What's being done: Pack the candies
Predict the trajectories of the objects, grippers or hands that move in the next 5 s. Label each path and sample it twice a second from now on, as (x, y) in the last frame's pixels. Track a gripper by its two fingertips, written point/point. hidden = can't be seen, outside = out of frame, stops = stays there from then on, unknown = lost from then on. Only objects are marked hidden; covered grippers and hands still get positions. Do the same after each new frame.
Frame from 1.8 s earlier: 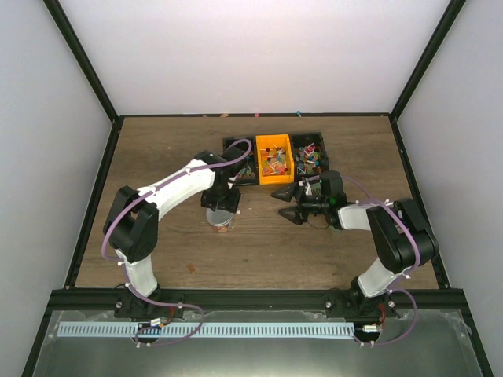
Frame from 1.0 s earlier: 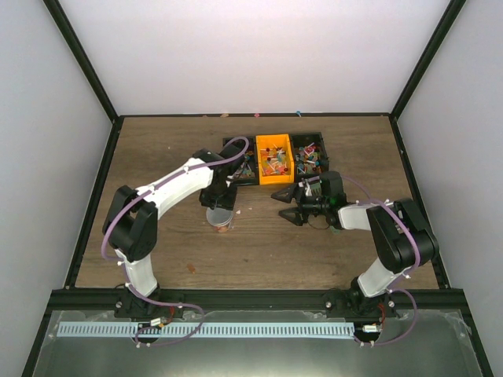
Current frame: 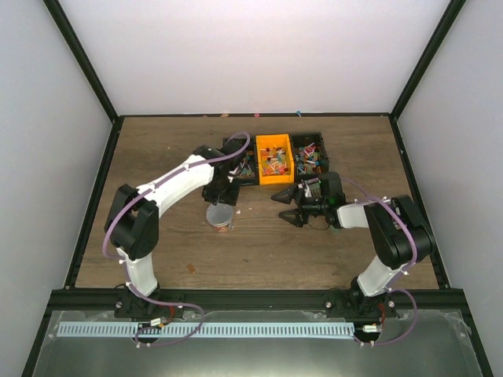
robot's left gripper: (218, 202)/(232, 204) (215, 206)/(230, 209) (204, 192)/(219, 191) (197, 217)/(210, 208) (199, 215)/(212, 204) (188, 199)/(209, 192) (181, 199)/(203, 197) (199, 204)/(219, 212) (208, 210)/(228, 224) (209, 216)/(229, 231) (211, 219)/(229, 232)

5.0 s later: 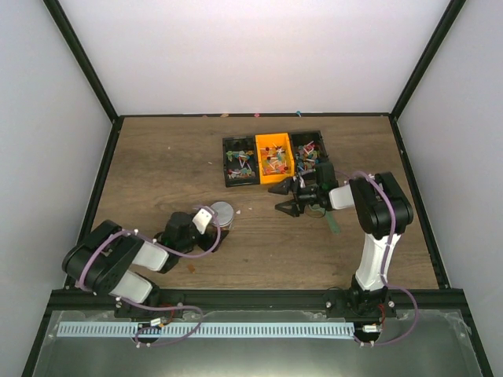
silver jar lid: (222, 213) (224, 212) (226, 212) (229, 214) (238, 217) stops
clear candy jar: (222, 219) (225, 218) (226, 218) (230, 220) (238, 222) stops
robot's left gripper: (212, 219)/(229, 232) (216, 216)/(232, 231) (221, 211)/(237, 228) (227, 212)/(240, 231) (237, 214)/(247, 234) stops
robot's right gripper: (270, 190)/(276, 207) (271, 189)/(278, 205) (273, 189)/(280, 205) (277, 193)/(282, 205) (268, 201)/(274, 208) (256, 198)/(260, 200) (249, 205)/(254, 206) (246, 206)/(249, 207) (247, 210)/(249, 211) (248, 211)/(248, 211) (248, 231)/(248, 231)

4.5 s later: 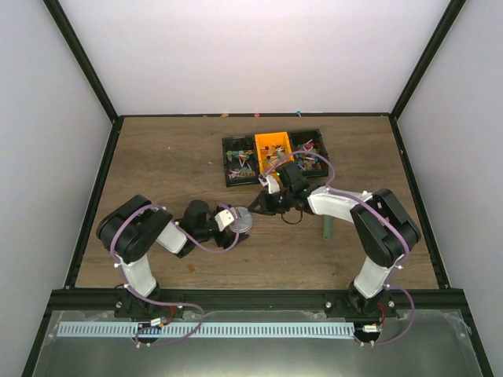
robot's right gripper: (248, 211)/(249, 211) (247, 233)/(247, 233) (248, 210)/(252, 210) (244, 208)/(248, 207) (247, 210)/(247, 210) (252, 236)/(252, 236) (248, 202)/(251, 201) (246, 204)/(249, 203) (244, 206)/(248, 205) (241, 209)/(245, 208) (245, 211)/(246, 211)

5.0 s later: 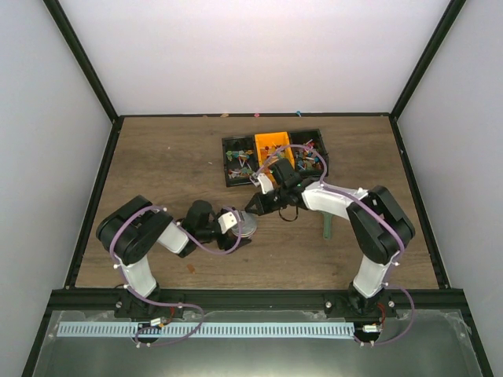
robot's right gripper: (246, 212)/(246, 212) (254, 220)/(254, 220) (257, 240)/(258, 240) (247, 206)/(251, 206) (247, 210)/(249, 210) (251, 215)/(251, 215) (255, 222)/(256, 222) (253, 242)/(253, 242) (249, 209)/(252, 209) (248, 211)/(250, 210) (253, 217)/(254, 217)

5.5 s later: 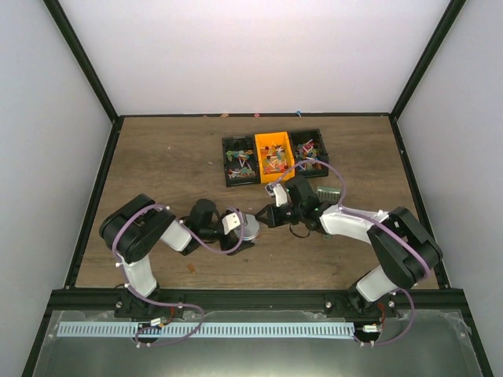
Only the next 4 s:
silver jar lid: (247, 226) (246, 221) (244, 216) stops
robot's left gripper: (248, 222)/(254, 244) (247, 222)/(253, 243) (238, 213)/(250, 235) (225, 194)/(242, 216) (167, 165)/(196, 173) (140, 178)/(168, 176) (141, 172)/(168, 171) stops
robot's right gripper: (255, 220)/(255, 220) (258, 228)/(258, 228) (269, 235)/(269, 235) (289, 174)/(294, 174) (333, 172)/(355, 176) (341, 158)/(370, 164) (340, 171)/(369, 177) (331, 177)/(361, 178) (331, 177)/(361, 178)

